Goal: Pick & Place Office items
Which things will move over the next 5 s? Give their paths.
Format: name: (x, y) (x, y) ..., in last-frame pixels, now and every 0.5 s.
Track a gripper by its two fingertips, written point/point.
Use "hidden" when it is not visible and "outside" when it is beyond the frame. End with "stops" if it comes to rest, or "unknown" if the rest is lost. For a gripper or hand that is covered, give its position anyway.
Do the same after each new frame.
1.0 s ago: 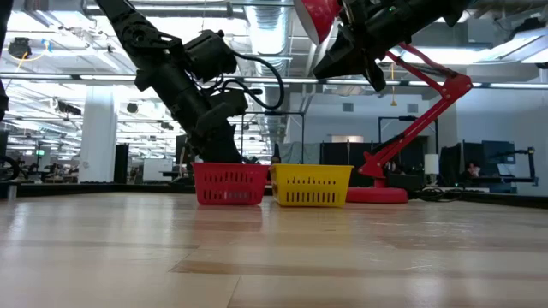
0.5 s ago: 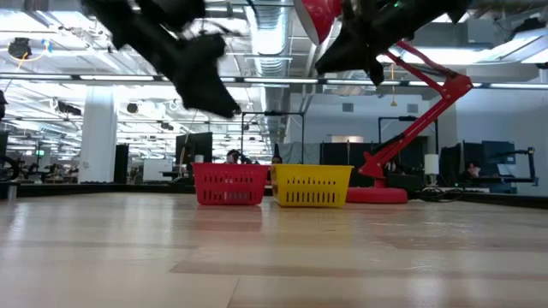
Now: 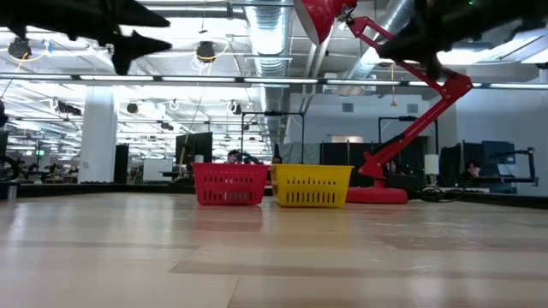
robot's left gripper: (175, 49)/(174, 30) (156, 55)/(153, 36) (162, 86)/(158, 68) (156, 88)/(151, 70) (156, 90)/(151, 74) (158, 108)/(154, 94) (153, 97)/(148, 82) (154, 85)/(148, 69) stops
robot's right gripper: (373, 53)/(373, 55) (424, 67)/(424, 69) (419, 62)/(418, 64) (426, 76)/(425, 77) (425, 78)/(424, 80) stops

